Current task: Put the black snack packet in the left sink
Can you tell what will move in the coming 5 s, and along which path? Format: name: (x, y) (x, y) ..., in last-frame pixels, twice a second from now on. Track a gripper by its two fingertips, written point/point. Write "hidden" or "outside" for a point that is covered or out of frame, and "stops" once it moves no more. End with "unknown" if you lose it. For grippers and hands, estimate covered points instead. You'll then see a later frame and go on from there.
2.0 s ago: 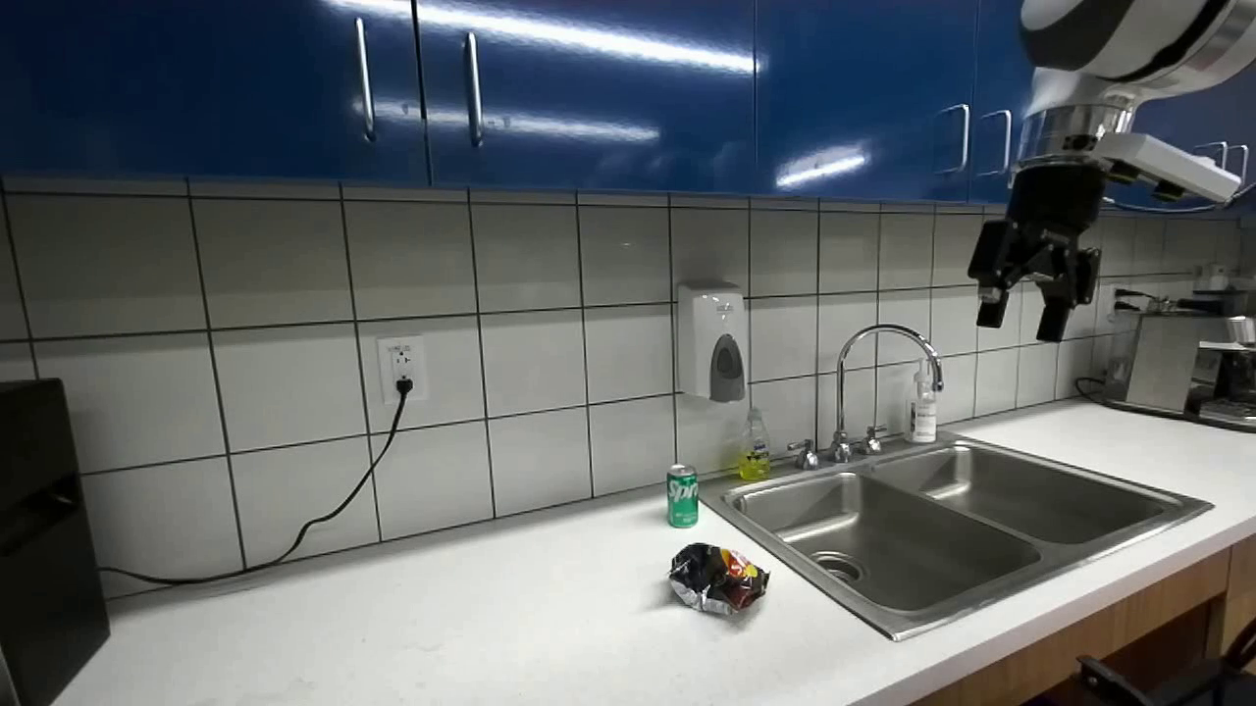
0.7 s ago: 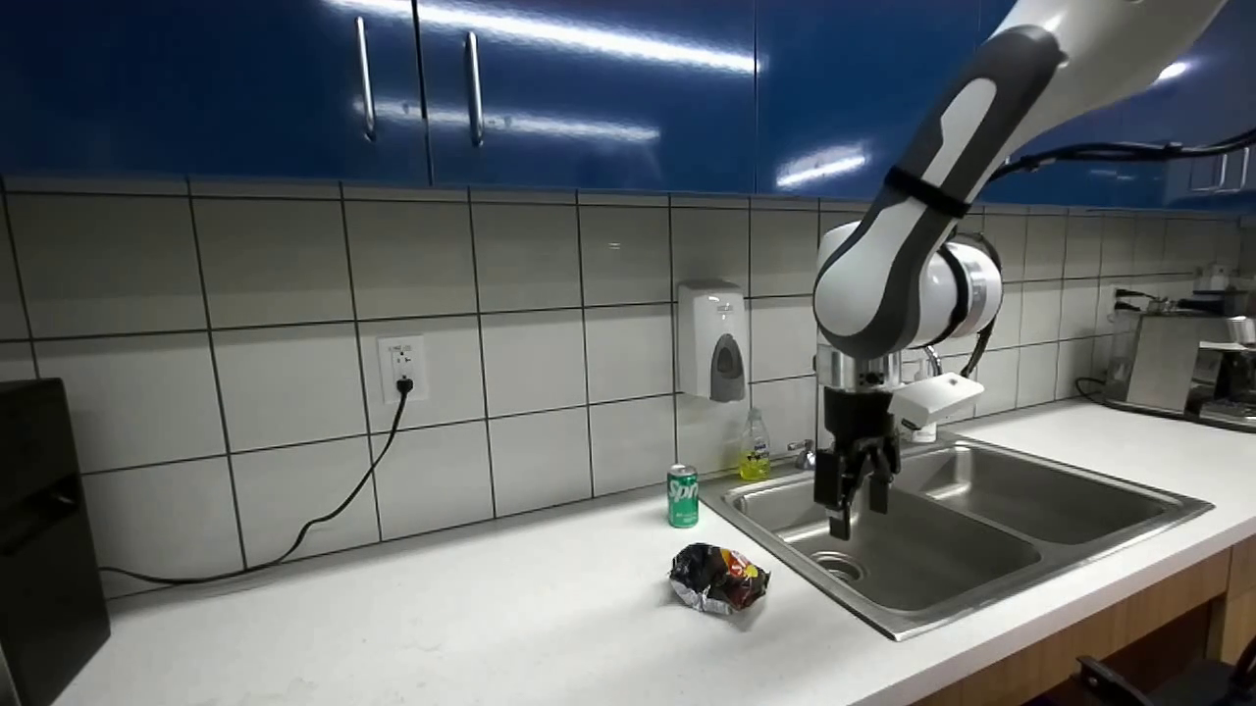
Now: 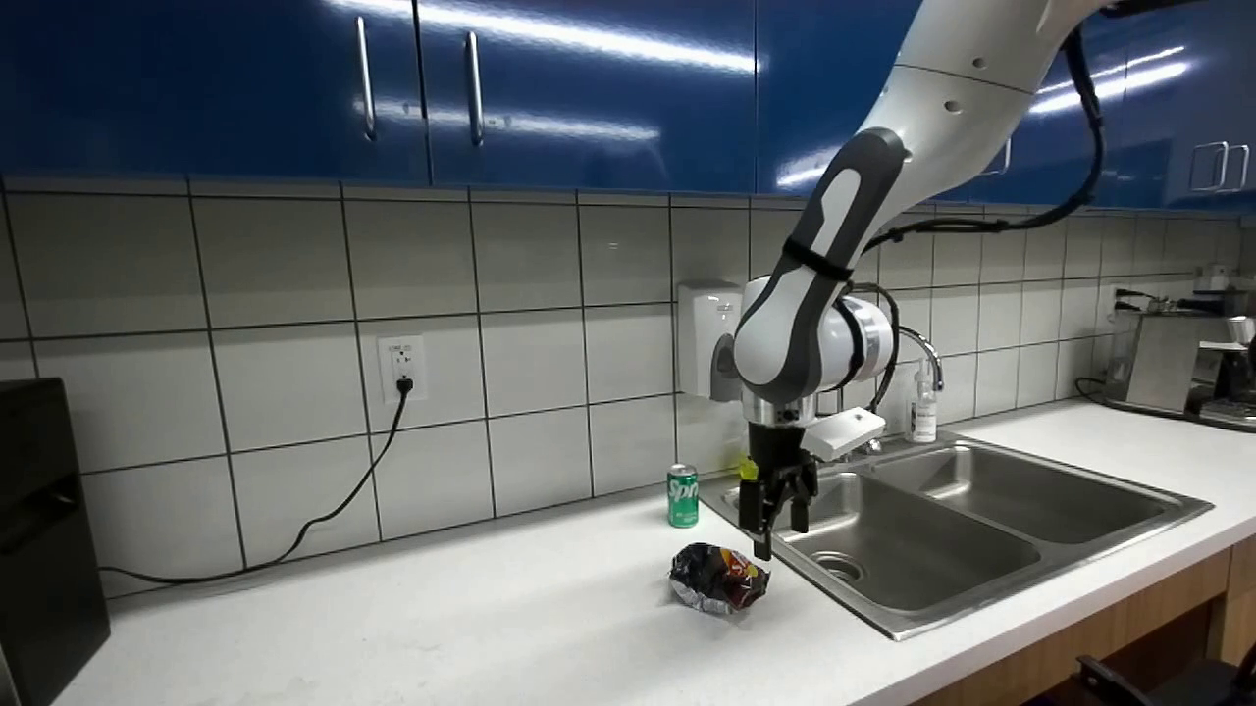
gripper: (797, 531)/(767, 557) (764, 536)/(734, 561) (754, 538)/(724, 562) (755, 540)/(725, 564) (752, 533)/(725, 559) (749, 537)/(724, 566) (742, 549)/(717, 578) (723, 548)/(698, 578) (722, 544)/(697, 574) (722, 540)/(698, 569) (719, 554)/(708, 568)

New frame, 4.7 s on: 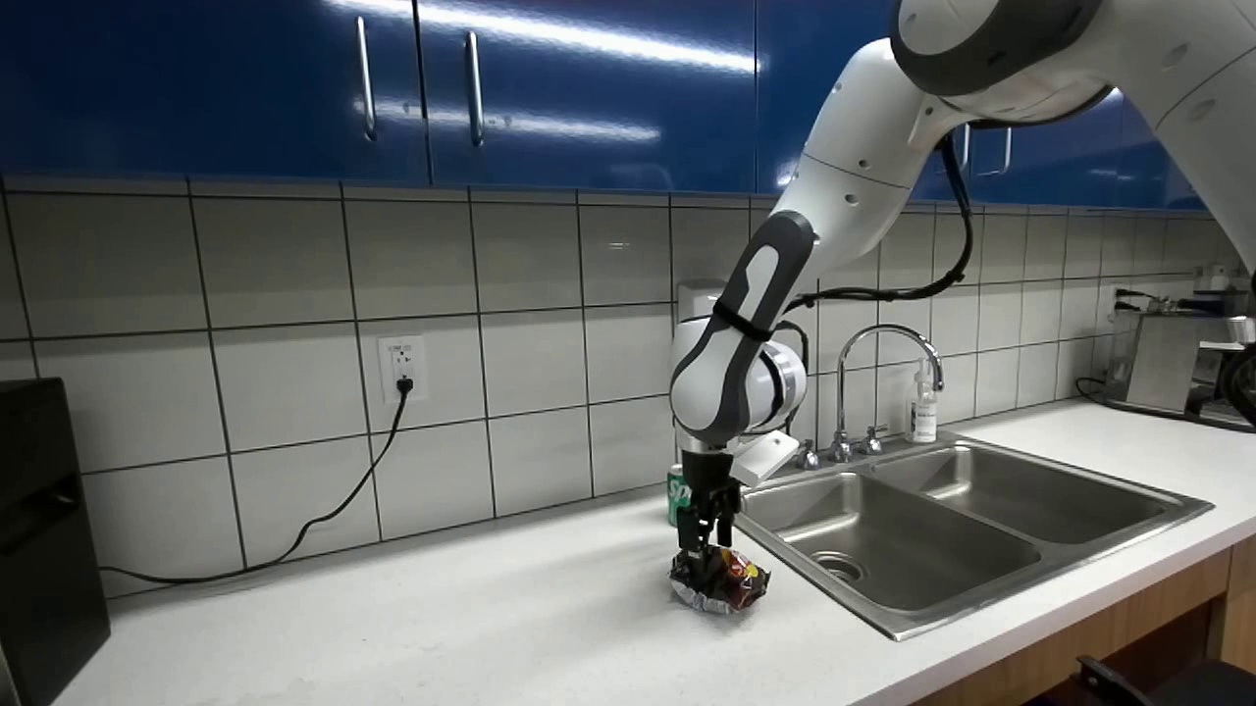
black snack packet: (718, 578) (721, 578) (723, 575) (727, 560) (743, 526) (790, 507) (836, 487) (880, 477) (901, 490) (905, 520) (905, 555)
gripper: (722, 544)/(701, 570) (717, 558)/(711, 567) (715, 563)/(715, 563) (717, 549)/(716, 549) (725, 512)/(725, 512) (763, 491)/(763, 491) (823, 470)/(822, 470) (873, 461)/(872, 462) (895, 474)/(895, 474) (899, 514)/(898, 514) (899, 550)/(899, 550)

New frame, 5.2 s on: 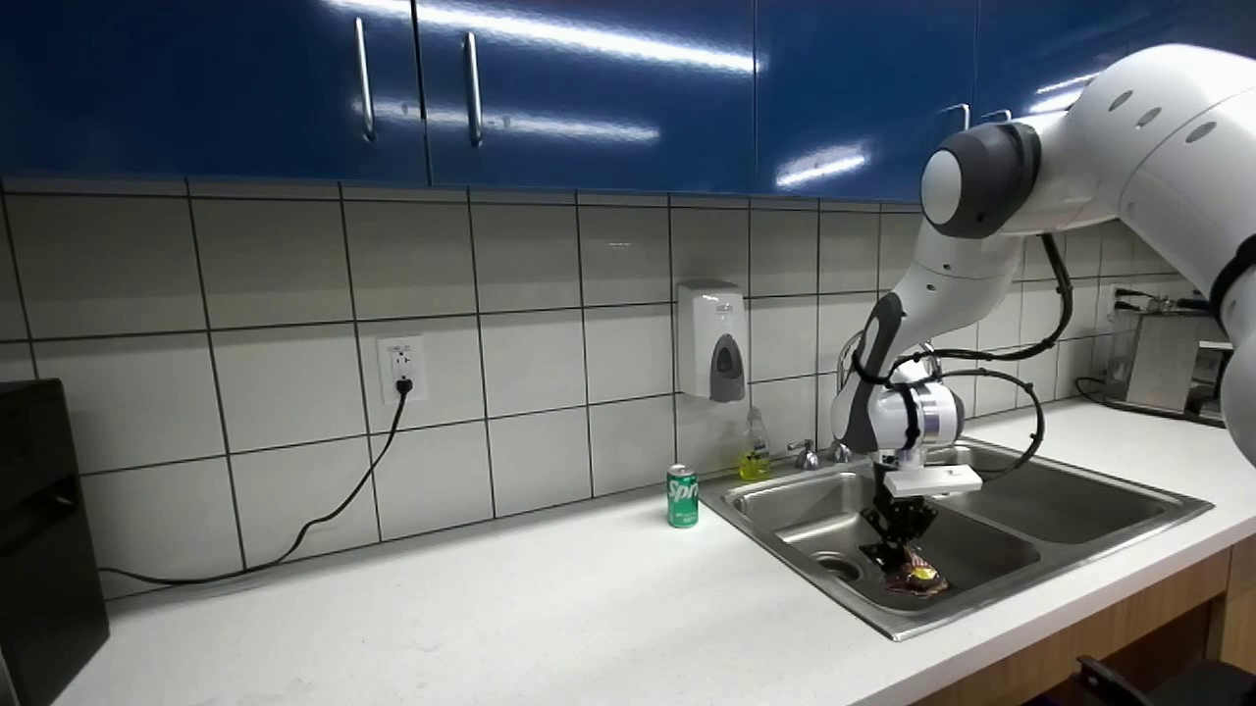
gripper: (901, 560)/(900, 560) (904, 576)/(904, 576) (908, 574)/(893, 577) (901, 527)/(862, 533) (907, 504)/(861, 510) (922, 505)/(872, 512) (940, 522)/(890, 535) stops

